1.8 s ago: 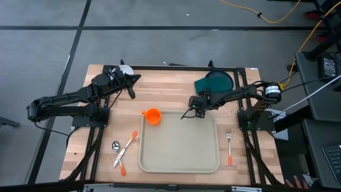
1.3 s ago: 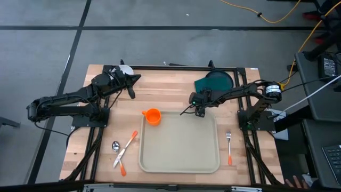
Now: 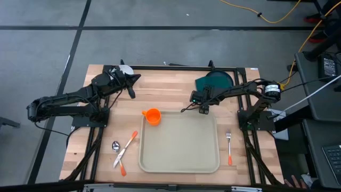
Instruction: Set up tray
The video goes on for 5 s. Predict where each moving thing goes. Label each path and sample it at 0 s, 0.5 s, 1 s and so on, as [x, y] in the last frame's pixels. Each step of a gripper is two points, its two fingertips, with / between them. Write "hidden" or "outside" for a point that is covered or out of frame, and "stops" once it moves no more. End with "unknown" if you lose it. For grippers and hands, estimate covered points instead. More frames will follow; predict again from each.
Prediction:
green cloth napkin: [214, 85] [214, 85] [214, 85] [213, 84] [212, 83] [212, 83] [206, 84] [201, 82] [197, 79] [192, 76] [189, 75]
robot's left gripper: [141, 75]/[141, 75] [140, 73]/[140, 74] [140, 73]/[140, 73] [139, 72]/[139, 72] [138, 71]/[138, 71] [138, 71]/[138, 71] [138, 72]/[138, 72] [139, 72]/[139, 72] [151, 73]/[151, 73] [161, 62]/[162, 67] [168, 61]/[168, 67]
robot's right gripper: [203, 103]/[206, 93] [200, 101]/[203, 91] [204, 97]/[207, 87] [204, 94]/[206, 85] [202, 94]/[203, 90] [203, 93]/[203, 93] [199, 85]/[199, 85] [196, 71]/[196, 71] [193, 62]/[194, 62] [191, 69]/[191, 69] [189, 72]/[189, 72]

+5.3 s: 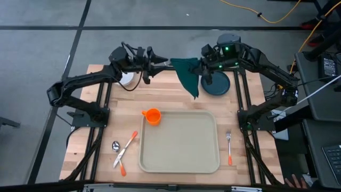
green cloth napkin: [187, 75] [186, 75] [185, 75] [185, 75] [185, 77] [184, 78] [184, 76] [184, 70] [194, 93] [201, 98] [205, 108]
robot's left gripper: [168, 60]/[168, 67] [174, 61]/[172, 68] [173, 60]/[171, 67] [178, 63]/[176, 70] [181, 66]/[178, 72] [179, 69]/[179, 70] [178, 65]/[178, 66] [179, 65]/[179, 65] [193, 80]/[193, 80] [199, 95]/[199, 95] [210, 105]/[210, 105]
robot's right gripper: [188, 71]/[188, 71] [187, 71]/[187, 71] [187, 72]/[187, 72] [186, 74]/[186, 74] [186, 76]/[186, 75] [186, 76]/[186, 75] [188, 76]/[188, 74] [206, 57]/[206, 51] [208, 50]/[211, 44] [216, 39]/[220, 34] [208, 44]/[211, 39]

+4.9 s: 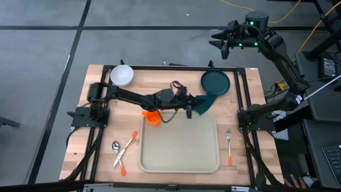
green cloth napkin: [205, 103] [207, 124] [212, 111] [204, 131] [204, 139] [204, 143] stops
robot's left gripper: [205, 101]/[205, 101] [212, 114]/[212, 114] [212, 110]/[212, 111] [209, 118]/[209, 118] [208, 125]/[208, 125] [203, 128]/[203, 128] [203, 127]/[204, 127] [203, 126]/[204, 127] [203, 128]/[206, 128] [197, 129]/[200, 130] [191, 125]/[195, 127]

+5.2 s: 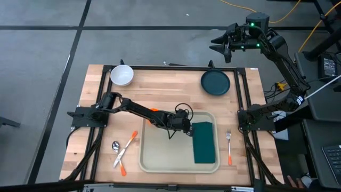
robot's left gripper: [186, 124]/[190, 126] [189, 105]/[192, 108] [169, 86]/[173, 91] [145, 82]/[148, 88] [136, 88]/[138, 93] [135, 88]/[136, 93] [133, 84]/[135, 88] [130, 79]/[132, 82] [132, 81]/[134, 84] [137, 83]/[138, 87] [139, 89]/[140, 92]
robot's right gripper: [210, 47]/[211, 42] [208, 50]/[210, 45] [216, 57]/[215, 51] [222, 54]/[222, 48] [213, 54]/[212, 49] [202, 68]/[202, 63] [194, 75]/[194, 70] [194, 76]/[194, 71] [194, 75]/[194, 71] [194, 76]/[193, 71] [194, 80]/[193, 75]

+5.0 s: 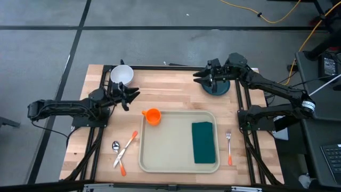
robot's left gripper: [139, 89]/[140, 92] [139, 90]/[141, 93] [134, 88]/[135, 92] [133, 89]/[135, 93] [135, 93]/[136, 96] [137, 103]/[137, 107] [137, 101]/[137, 105] [136, 99]/[136, 103] [134, 97]/[134, 101] [134, 96]/[134, 101] [132, 91]/[132, 96]
robot's right gripper: [194, 80]/[193, 75] [194, 82]/[194, 77] [194, 82]/[194, 77] [192, 82]/[192, 78] [190, 86]/[189, 81] [188, 88]/[188, 83] [188, 91]/[187, 86] [188, 90]/[186, 85] [188, 87]/[186, 82] [189, 89]/[190, 85] [193, 88]/[196, 84]

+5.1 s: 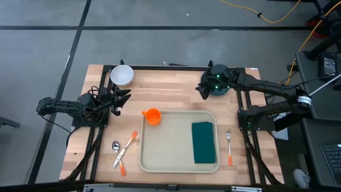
dark teal plate: [215, 83] [215, 83] [215, 83] [215, 83] [215, 83] [217, 82] [211, 80] [195, 100] [179, 133] [170, 142] [163, 146]
robot's left gripper: [131, 91]/[131, 95] [131, 87]/[132, 91] [135, 84]/[136, 88] stops
robot's right gripper: [196, 89]/[199, 85] [206, 91]/[210, 87] [208, 96]/[211, 93] [209, 93]/[212, 89] [208, 95]/[211, 91] [210, 94]/[210, 94] [209, 92]/[209, 92] [196, 113]/[196, 113] [183, 149]/[183, 149] [174, 160]/[174, 160] [168, 164]/[168, 164]

